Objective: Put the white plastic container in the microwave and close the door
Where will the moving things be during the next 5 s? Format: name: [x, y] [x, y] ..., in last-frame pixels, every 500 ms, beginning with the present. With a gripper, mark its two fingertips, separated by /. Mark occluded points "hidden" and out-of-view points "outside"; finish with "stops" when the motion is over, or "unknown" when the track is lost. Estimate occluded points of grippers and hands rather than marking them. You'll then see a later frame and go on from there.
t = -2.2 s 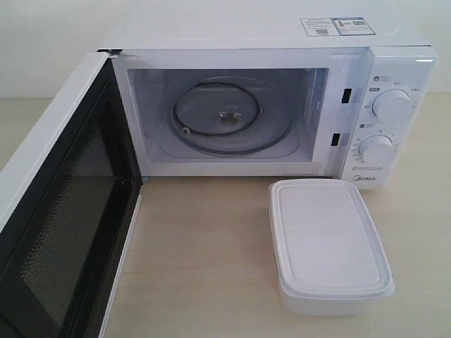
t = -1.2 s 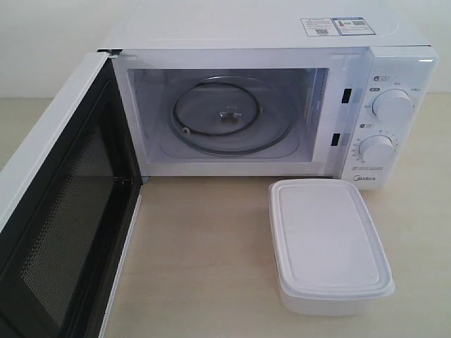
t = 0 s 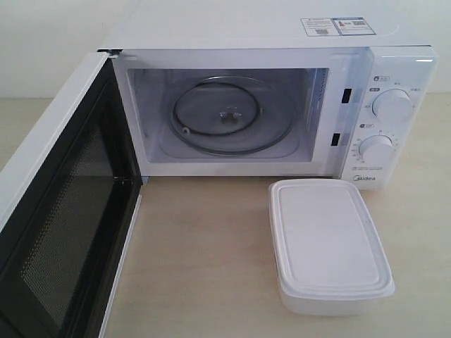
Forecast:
robot's right gripper: outside outside outside [406, 112]/[406, 112] [390, 189]/[390, 189] [386, 220]/[387, 221] [376, 222]/[385, 234] [383, 223]/[394, 233] [370, 222]/[382, 230] [368, 221]/[380, 229] [361, 225]/[372, 235]

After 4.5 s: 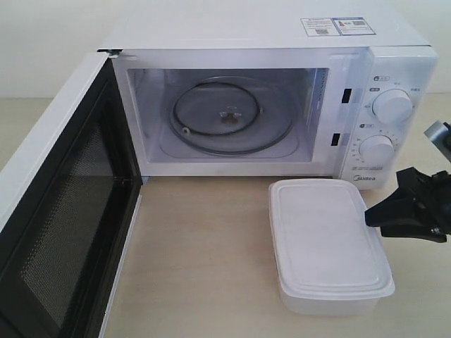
white plastic container: [329, 245] [329, 245] [328, 245] [327, 245] [325, 244] [319, 227] [314, 187] [314, 170] [314, 159] [304, 154] [303, 210]
robot's right gripper: [368, 221]/[380, 229] [361, 225]/[372, 235] [361, 225]/[371, 235] [365, 231]/[367, 233] [365, 229]/[368, 231] [364, 208]/[366, 211] [373, 177]/[375, 180] [403, 143]/[406, 147] [394, 157]/[396, 161] [377, 159]/[380, 164] [364, 228]/[366, 232]

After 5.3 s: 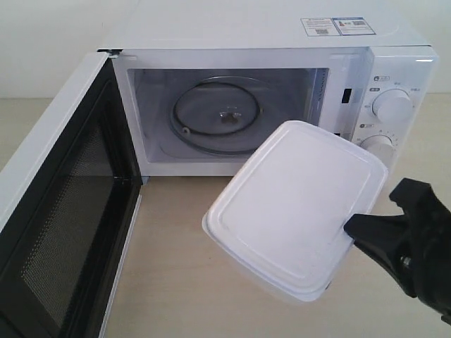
white plastic container: [295, 211] [264, 206] [245, 174] [226, 141] [228, 130] [227, 119] [222, 111] [227, 108] [226, 110] [224, 109] [226, 114]
robot's right gripper: [351, 225]/[354, 229] [314, 222]/[316, 226] [268, 181]/[270, 185] [253, 156]/[254, 160] [261, 139]/[262, 143] [247, 127]/[249, 131] [246, 122]/[247, 125] [248, 116]/[249, 119] [245, 124]/[247, 127] [242, 115]/[243, 118] [240, 108]/[245, 123]

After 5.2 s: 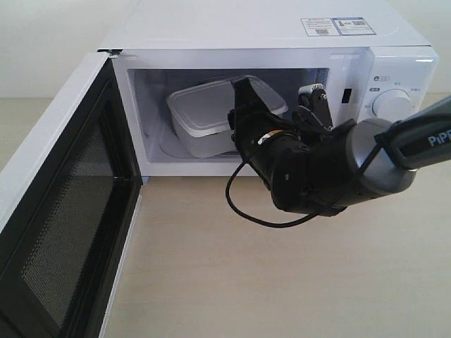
white plastic container: [227, 116] [227, 116] [227, 116] [227, 116] [227, 116] [228, 108] stops
robot's right gripper: [236, 112]/[241, 127] [198, 131]/[211, 140] [204, 155]/[204, 155] [211, 148]/[211, 148] [205, 135]/[205, 135] [221, 119]/[221, 119] [210, 130]/[210, 130] [221, 168]/[221, 168] [251, 166]/[251, 166] [276, 168]/[276, 168] [348, 115]/[348, 115]

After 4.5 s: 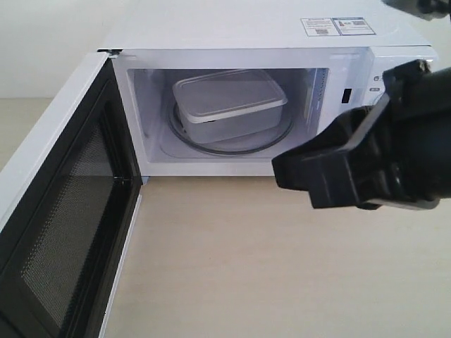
robot's right gripper: [276, 168]/[276, 168] [348, 115]/[348, 115] outside outside outside outside outside outside stops

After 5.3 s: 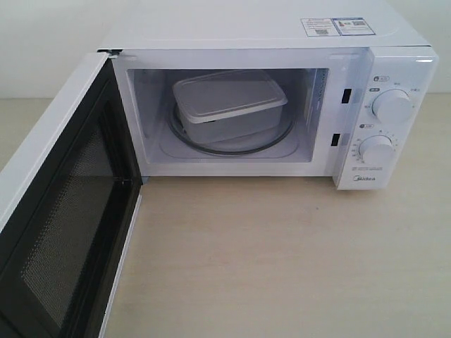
microwave door: [68, 211] [68, 211] [68, 211] [68, 211] [69, 212] [72, 213] [75, 214] [121, 207] [197, 195] [226, 165] [244, 139]
robot's left gripper: outside outside outside outside outside outside outside [67, 151]/[68, 153] [137, 156]/[138, 158] [187, 127]/[189, 129] [200, 86]/[202, 87]

